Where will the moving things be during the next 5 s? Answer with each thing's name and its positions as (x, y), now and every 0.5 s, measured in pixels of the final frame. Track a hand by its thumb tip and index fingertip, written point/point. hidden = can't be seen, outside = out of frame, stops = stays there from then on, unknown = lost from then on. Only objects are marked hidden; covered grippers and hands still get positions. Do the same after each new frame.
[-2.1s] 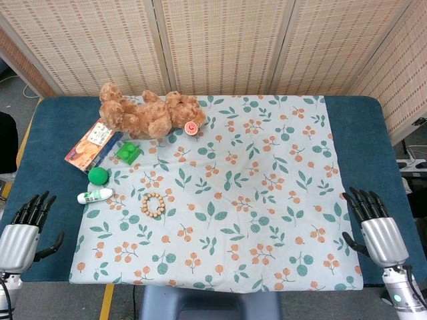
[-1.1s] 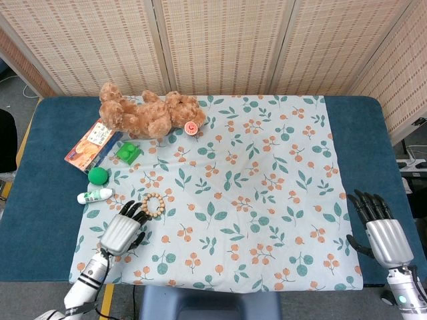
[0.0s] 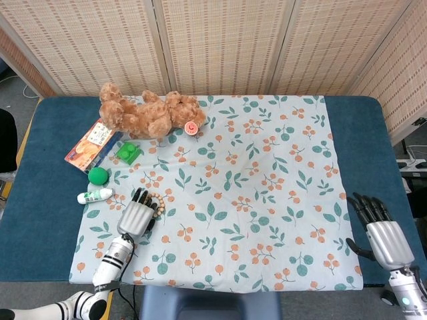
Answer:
wooden bead bracelet: (153, 205) (148, 205) (137, 198) (126, 185) (129, 169) (125, 152) (117, 152) (114, 155) (112, 159) (116, 163) (116, 164)
left robot hand: (154, 219)/(157, 204) (152, 211)/(153, 202) (144, 196)/(145, 184) (129, 179)/(127, 165) (126, 172)/(124, 160) (120, 160)/(120, 149) (110, 156)/(111, 145) (110, 163)/(115, 151) (112, 168)/(120, 155) (115, 168)/(127, 160) (111, 162)/(129, 167)
right robot hand: (346, 239)/(347, 197) (345, 240)/(344, 199) (344, 242)/(343, 201) (343, 244)/(341, 202) (342, 246)/(339, 204) (340, 247)/(337, 206) (339, 248)/(335, 207) stops

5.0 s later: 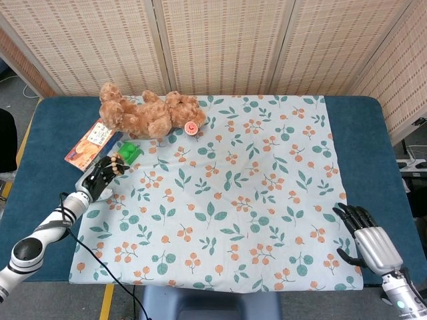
wooden bead bracelet: (116, 164) (118, 165) (120, 167) (124, 167) (125, 167) (123, 170) (125, 171) (125, 171) (129, 172) (134, 173) (137, 173)
left robot hand: (111, 162)/(129, 167) (115, 164)/(131, 169) (119, 168)/(133, 171) (123, 167)/(137, 171) (123, 166)/(137, 170) (114, 161)/(136, 172) (123, 166)/(137, 173) (124, 167)/(138, 173) (129, 169)/(142, 175) (135, 173)/(148, 177) (134, 175)/(151, 176)

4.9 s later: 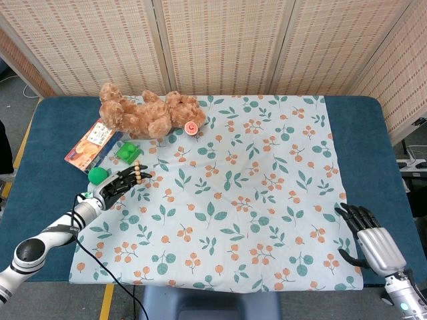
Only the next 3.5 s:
wooden bead bracelet: (137, 173) (135, 173) (134, 174) (136, 176) (136, 177) (136, 177) (147, 197) (153, 210)
left robot hand: (135, 176)/(152, 176) (131, 170)/(145, 175) (123, 164)/(145, 177) (129, 174)/(147, 180) (131, 175)/(147, 180) (131, 175)/(144, 186) (139, 204)/(146, 196) (139, 211)/(144, 184)

